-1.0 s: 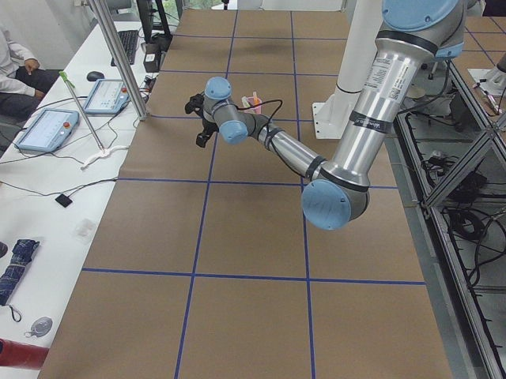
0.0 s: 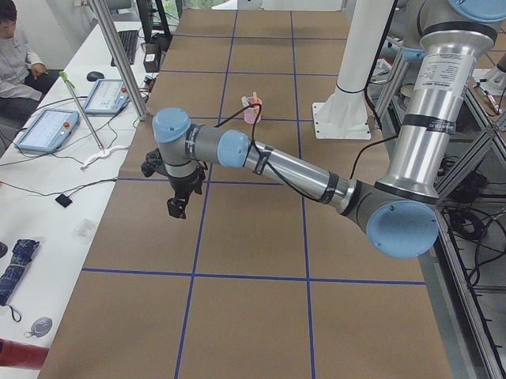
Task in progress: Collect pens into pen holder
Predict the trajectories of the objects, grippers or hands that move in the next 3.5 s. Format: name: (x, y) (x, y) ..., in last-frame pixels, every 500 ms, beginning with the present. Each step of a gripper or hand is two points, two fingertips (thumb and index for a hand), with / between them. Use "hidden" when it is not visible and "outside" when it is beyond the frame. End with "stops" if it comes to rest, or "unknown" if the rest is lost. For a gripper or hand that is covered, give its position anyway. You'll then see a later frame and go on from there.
human hand on the right: (34, 74)/(36, 79) (49, 76)/(52, 81) outside outside outside outside outside (48, 77)/(52, 82)
robot's left gripper: (192, 237)/(205, 213) (220, 274)/(229, 246) (229, 283)/(237, 254) (234, 286)/(241, 257) (234, 286)/(242, 257) (234, 285)/(242, 256) (236, 285)/(243, 256) (238, 286)/(246, 256)

